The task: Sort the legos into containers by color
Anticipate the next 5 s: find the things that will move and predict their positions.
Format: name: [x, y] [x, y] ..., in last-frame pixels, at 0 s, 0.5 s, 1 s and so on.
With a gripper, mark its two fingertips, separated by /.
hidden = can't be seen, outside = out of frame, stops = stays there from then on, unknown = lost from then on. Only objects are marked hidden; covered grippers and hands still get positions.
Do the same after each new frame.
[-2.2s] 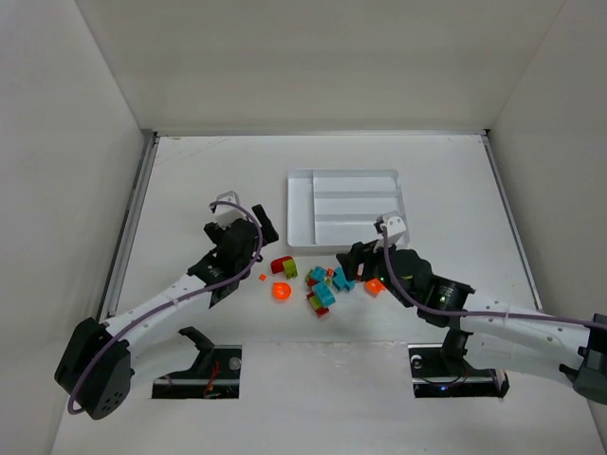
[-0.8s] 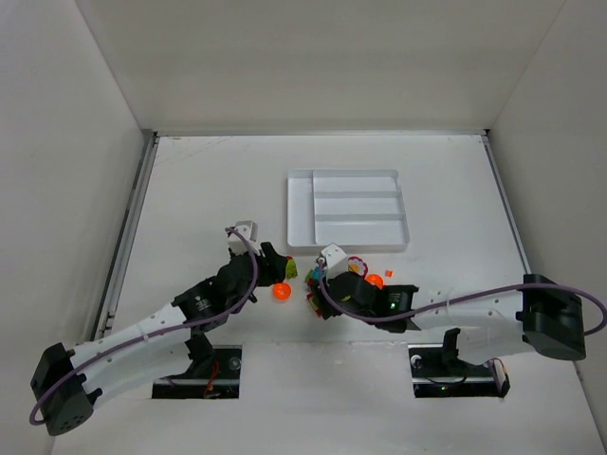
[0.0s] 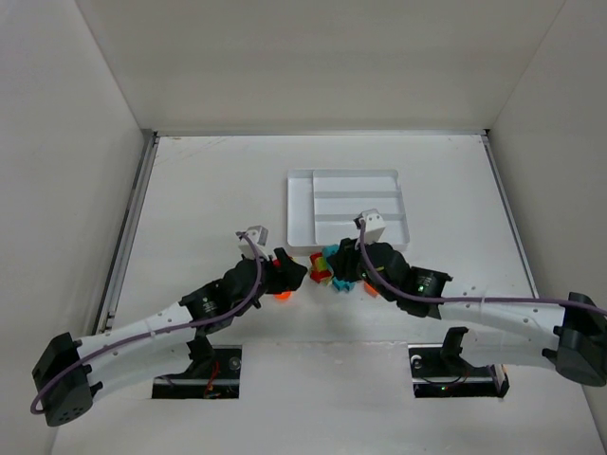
large rounded teal brick: [332, 256] [332, 256] [333, 255] [344, 242] [345, 205] [331, 192] [326, 202] stops
long red brick: [320, 267] [319, 267] [319, 266] [309, 260] [295, 251] [287, 246] [287, 246] [294, 241] [305, 252] [307, 263] [306, 272]
small lime green brick: [322, 264] [322, 265] [322, 263] [315, 256] [303, 248] [296, 243] [296, 244] [302, 238] [312, 247] [314, 258] [313, 266]
robot's left gripper: [285, 268]/[305, 267] [301, 265]/[321, 264] [311, 263]/[324, 262] [302, 259]/[313, 257] [286, 249]/[298, 247] [280, 245]/[293, 243] [280, 245]/[293, 243] [285, 239]/[296, 234] [302, 250]/[311, 244] [299, 265]/[306, 258] [300, 274]/[305, 267]
robot's right gripper: [328, 258]/[338, 255] [330, 260]/[339, 258] [329, 258]/[338, 257] [344, 240]/[351, 240] [348, 203]/[357, 206] [328, 189]/[337, 191] [320, 199]/[336, 201] [334, 213]/[345, 212] [309, 257]/[325, 242] [306, 274]/[318, 257] [304, 277]/[317, 258]

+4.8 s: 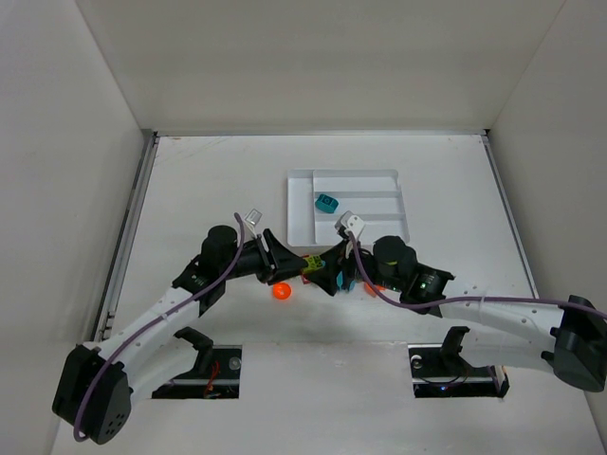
long red brick: [307, 269] [305, 275] [305, 275] [298, 269] [298, 258] [301, 250] [303, 246] [303, 244] [299, 237] [297, 214] [296, 202]
small lime green brick: [314, 264] [311, 269] [310, 270] [305, 262] [304, 250] [308, 243] [309, 239] [315, 229] [333, 209] [342, 221] [341, 220]
robot's left gripper: [301, 270]/[307, 263] [300, 275]/[305, 268] [300, 274]/[305, 267] [298, 260]/[304, 251] [291, 248]/[300, 240] [288, 249]/[298, 243] [294, 247]/[300, 244] [296, 244]/[301, 241] [289, 236]/[295, 234] [290, 216]/[296, 213] [285, 204]/[300, 199]
robot's right gripper: [305, 275]/[318, 258] [303, 280]/[314, 262] [305, 277]/[312, 265] [302, 267]/[309, 258] [305, 254]/[313, 249] [307, 247]/[315, 243] [306, 245]/[314, 243] [313, 236]/[320, 235] [331, 213]/[338, 213] [340, 228]/[349, 228] [341, 230]/[351, 230]

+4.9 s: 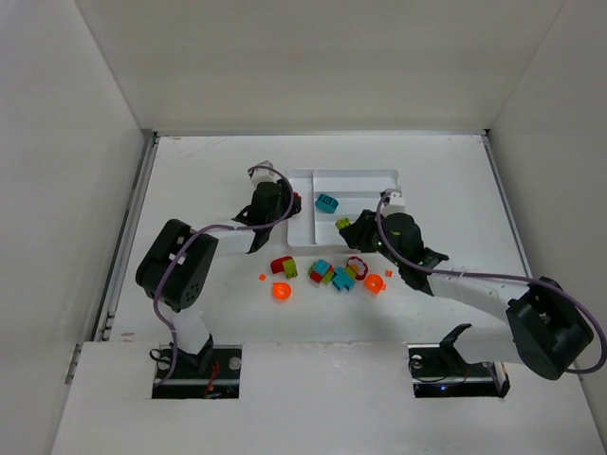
small lime green brick: [343, 225] [328, 195] [329, 180] hidden [330, 184] stops
curved red brick: [281, 264] [281, 264] [281, 264] [281, 264] [281, 264] [281, 265] [278, 265] [278, 266] [285, 253] [288, 248] [288, 240]
small lime green brick: [290, 268] [290, 268] [290, 268] [290, 268] [290, 268] [290, 268] hidden hidden [292, 257] [294, 255] [294, 246]
robot's left gripper: [288, 203]/[299, 199] [275, 200]/[288, 196] [255, 252]/[271, 249] [261, 263]/[278, 260] [261, 263]/[275, 260] [254, 256]/[268, 252] [252, 255]/[266, 251] [252, 256]/[266, 252] [257, 249]/[274, 245] [268, 247]/[286, 240] [275, 248]/[285, 236]
robot's right gripper: [341, 230]/[350, 230] [328, 200]/[338, 201] [328, 186]/[339, 186] [324, 184]/[342, 183] [318, 219]/[322, 218] [287, 273]/[300, 266] [281, 268]/[295, 261] [282, 268]/[291, 264] [284, 256]/[293, 252] [289, 257]/[298, 253] [289, 244]/[299, 241]

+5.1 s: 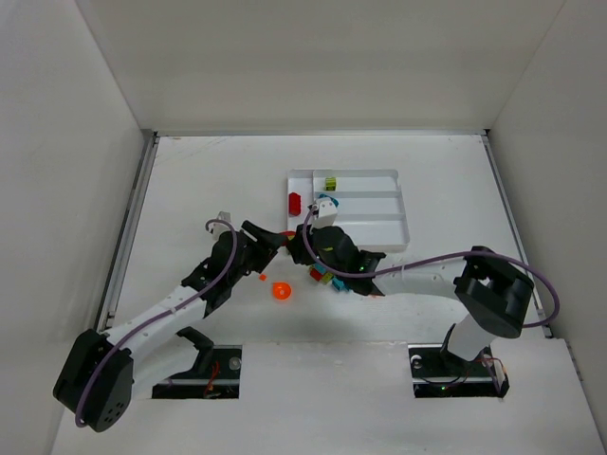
curved red brick: [287, 238] [288, 238] [282, 234] [277, 230] [293, 227] [298, 215] hidden [304, 216] stops
small lime green brick: [294, 244] [295, 244] [312, 226] [336, 200] hidden [343, 183] stops
robot's left gripper: [275, 249]/[284, 236] [280, 242]/[285, 234] [267, 234]/[271, 226] [269, 236]/[275, 229] [282, 226]/[290, 221] [288, 212]/[297, 208] [295, 203]/[306, 201] [293, 197]/[307, 195] [286, 203]/[301, 201] [266, 239]/[280, 235] [259, 248]/[274, 244]
robot's right gripper: [288, 243]/[298, 240] [289, 244]/[298, 242] [297, 241]/[306, 238] [345, 178]/[355, 181] [344, 172]/[352, 176] [346, 178]/[361, 186] [336, 215]/[352, 218] [334, 251]/[348, 250] [312, 266]/[330, 260] [308, 266]/[326, 259] [313, 266]/[332, 259]

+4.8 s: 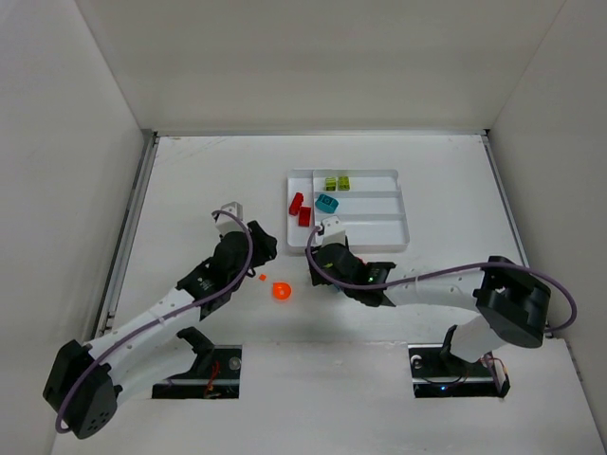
long lime green brick: hidden hidden hidden [308, 242] [309, 233] [303, 227] [301, 223] [302, 220] [300, 218] [298, 216] [278, 212]
small red brick: hidden hidden [317, 269] [308, 244] [311, 230] [308, 225] [307, 221] [308, 218] [307, 217] [305, 216] [318, 217]
small teal brick: hidden hidden hidden hidden [321, 227] [317, 225] [317, 223] [318, 220] [316, 218] [315, 216] [327, 218]
robot's left gripper: [260, 243]/[274, 239] [258, 252]/[272, 248] [260, 253]/[275, 249] [269, 250]/[285, 245] [288, 243]/[302, 240] [295, 237]/[305, 235] [297, 231]/[308, 228] [294, 231]/[304, 227] [294, 228]/[301, 222] [294, 224]/[299, 220] [274, 221]/[278, 217]
robot's right gripper: [311, 266]/[329, 259] [311, 265]/[330, 258] [318, 264]/[328, 261] [313, 237]/[323, 236] [316, 226]/[324, 229] [314, 220]/[318, 225] [313, 220]/[314, 225] [314, 215]/[315, 220] [313, 214]/[313, 220] [311, 212]/[310, 219] [325, 212]/[324, 219]

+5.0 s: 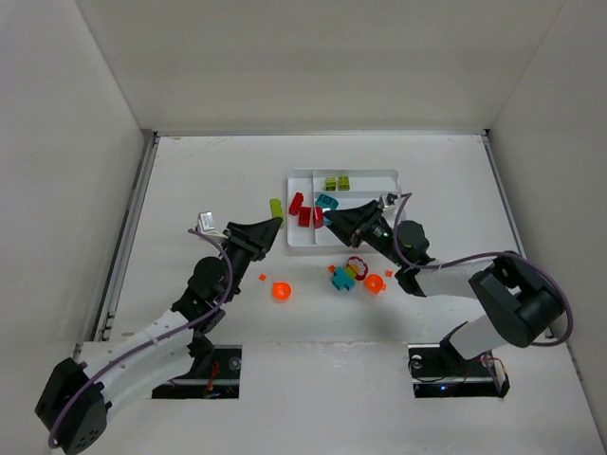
long lime green brick: [277, 212] [318, 188] [352, 177] [363, 179] stops
small red brick: [319, 217] [353, 211] [380, 224] [387, 227] [386, 227] [378, 231] [360, 235] [353, 234] [346, 234] [335, 230] [309, 210]
small teal brick: [327, 218] [361, 211] [389, 224] [396, 227] [395, 227] [387, 231] [370, 234] [368, 231] [366, 229] [365, 227] hidden
robot's left gripper: [274, 221]/[279, 217] [309, 200]/[318, 197] [348, 182]/[357, 180] [358, 184]/[367, 182] [354, 185]/[367, 182] [348, 200]/[362, 199] [344, 240]/[358, 239] [349, 234]/[359, 233] [351, 229]/[355, 228] [326, 229]/[329, 228] [301, 209]/[304, 207]
robot's right gripper: [325, 212]/[324, 219] [356, 209]/[359, 214] [388, 224]/[395, 229] [393, 225]/[400, 231] [393, 225]/[400, 230] [386, 229]/[393, 233] [368, 232]/[375, 235] [363, 231]/[370, 235] [359, 229]/[365, 233] [364, 222]/[368, 226] [349, 197]/[357, 201]

